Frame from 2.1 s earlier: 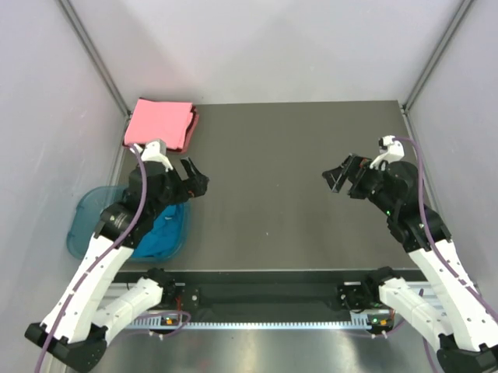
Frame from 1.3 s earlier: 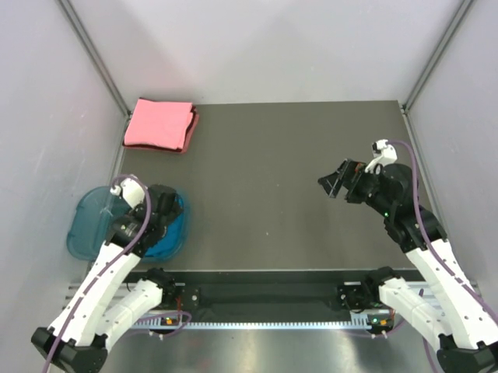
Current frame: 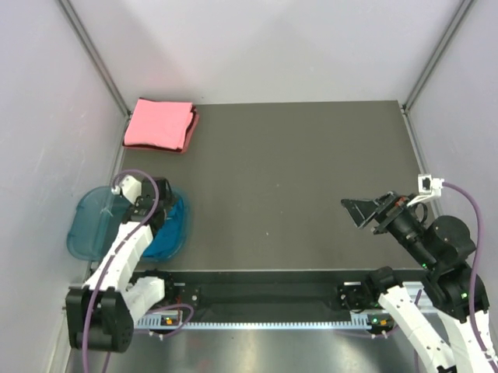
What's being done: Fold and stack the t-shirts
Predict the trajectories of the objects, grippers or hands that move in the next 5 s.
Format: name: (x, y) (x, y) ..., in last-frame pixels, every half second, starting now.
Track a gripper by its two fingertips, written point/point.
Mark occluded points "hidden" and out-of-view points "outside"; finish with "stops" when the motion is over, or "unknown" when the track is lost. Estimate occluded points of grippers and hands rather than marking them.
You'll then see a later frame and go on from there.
blue t-shirt: (158, 229) (163, 201) (235, 194) (265, 199) (268, 200) (275, 198) (291, 191) (304, 169) (298, 178) (291, 188) (290, 192)
robot's left gripper: (155, 217)/(168, 200) (151, 154)/(151, 154) (243, 126)/(243, 126) (268, 211)/(279, 207) (201, 191)/(216, 183) (203, 213)/(219, 207) (222, 190)/(222, 190) (211, 120)/(211, 120) (213, 96)/(213, 96) (225, 224)/(225, 224) (214, 185)/(229, 182)
robot's right gripper: (344, 197)/(362, 198) (355, 195)/(374, 197) (360, 188)/(382, 194) (329, 183)/(347, 187) (310, 206)/(326, 208) (317, 224)/(332, 230) (337, 212)/(337, 212) (387, 126)/(387, 126) (393, 80)/(393, 80) (367, 213)/(374, 217) (355, 164)/(368, 170)

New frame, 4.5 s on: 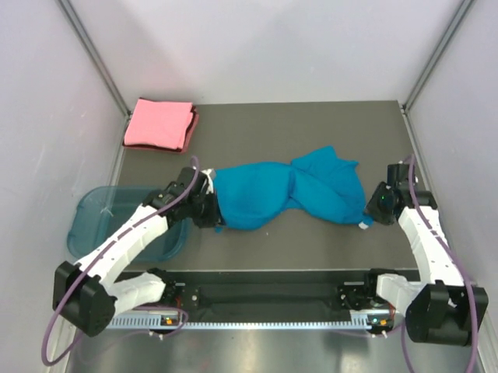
blue t-shirt: (291, 189) (290, 193) (288, 197) (288, 197) (288, 197) (289, 197) (289, 184) (290, 169) (294, 180) stops
robot's left gripper: (225, 224)/(225, 224) (214, 185)/(229, 182) (203, 178)/(216, 175) (205, 180)/(217, 178) (206, 178)/(215, 177) (216, 177)/(216, 177) (225, 160)/(225, 160) (211, 118)/(211, 118) (215, 201)/(215, 201) (216, 196)/(216, 196) (222, 195)/(222, 195)
robot's right gripper: (367, 213)/(374, 217) (355, 164)/(368, 170) (345, 166)/(357, 172) (347, 166)/(357, 173) (346, 165)/(359, 173) (348, 160)/(357, 167) (352, 150)/(352, 150) (378, 101)/(378, 101) (367, 186)/(379, 193) (334, 166)/(340, 168) (337, 167)/(345, 170)

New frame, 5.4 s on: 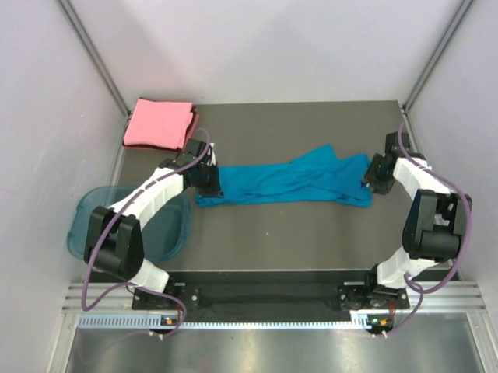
blue t-shirt: (294, 180) (294, 180) (294, 180) (294, 180) (294, 180) (313, 166) (341, 189) (327, 178) (299, 122) (309, 163) (303, 194)
robot's left gripper: (223, 196)/(223, 196) (224, 199)/(224, 199) (224, 199)/(224, 199) (224, 200)/(224, 200) (222, 195)/(222, 195) (182, 97)/(182, 97) (154, 122)/(154, 122) (203, 110)/(203, 110) (162, 97)/(162, 97) (146, 135)/(146, 135) (193, 118)/(193, 118)
robot's right gripper: (364, 186)/(373, 191) (368, 192)/(373, 195) (368, 191)/(371, 194) (365, 195)/(369, 198) (372, 179)/(372, 179) (433, 76)/(433, 76) outside (424, 66)/(424, 66) (454, 60)/(454, 60) outside (422, 79)/(422, 79)

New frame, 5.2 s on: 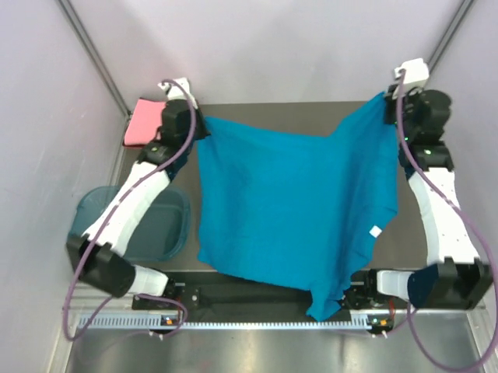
blue t-shirt: (300, 204) (290, 180) (289, 160) (283, 155) (283, 155) (286, 163) (286, 172) (287, 175) (286, 168) (285, 157) (284, 157)
robot's left gripper: (202, 120)/(202, 120) (205, 119)/(205, 119) (204, 99)/(204, 99) (197, 98)/(197, 98) (199, 94)/(199, 94) (203, 120)/(203, 120) (199, 135)/(199, 135) (198, 150)/(198, 150) (197, 129)/(197, 129) (204, 106)/(204, 106) (203, 102)/(203, 102)
robot's right gripper: (388, 95)/(388, 95) (363, 95)/(363, 95) (360, 65)/(360, 65) (345, 70)/(345, 70) (346, 73)/(346, 73) (358, 97)/(358, 97) (360, 127)/(360, 127) (360, 148)/(360, 148) (363, 118)/(363, 118) (356, 93)/(356, 93) (354, 74)/(354, 74)

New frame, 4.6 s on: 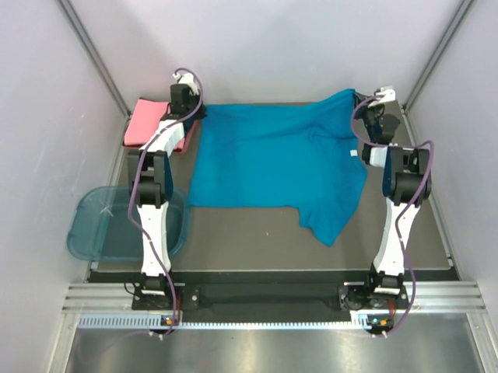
blue t-shirt: (285, 157) (284, 157) (283, 157) (286, 167) (286, 171) stops
robot's left gripper: (205, 109)/(205, 109) (204, 102)/(204, 102) (205, 106)/(205, 106) (204, 124)/(204, 124) (203, 136)/(203, 136) (201, 138)/(203, 138) (198, 139)/(200, 139) (208, 151)/(211, 151) (212, 167)/(214, 167) stops
robot's right gripper: (355, 92)/(355, 92) (354, 72)/(354, 72) (347, 95)/(347, 95) (359, 115)/(359, 115) (359, 136)/(359, 136) (371, 134)/(375, 133) (371, 122)/(371, 122) (366, 191)/(368, 192) (361, 201)/(364, 203) (355, 201)/(360, 204) (365, 207)/(365, 207)

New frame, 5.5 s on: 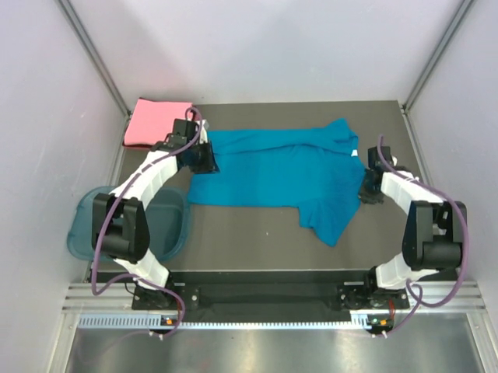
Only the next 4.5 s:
robot's left gripper: (215, 172)/(219, 171) (219, 183)/(223, 183) (216, 186)/(219, 186) (216, 190)/(219, 189) (218, 197)/(220, 197) (218, 199)/(220, 199) (223, 202)/(225, 201) (221, 168)/(227, 166) (214, 158)/(219, 157) (206, 145)/(211, 143)
robot's right gripper: (365, 201)/(365, 201) (349, 207)/(349, 207) (363, 209)/(363, 209) (365, 209)/(368, 211) (363, 209)/(368, 211) (363, 205)/(365, 206) (379, 208)/(379, 208) (354, 146)/(364, 148) (339, 118)/(350, 118) (334, 121)/(343, 122)

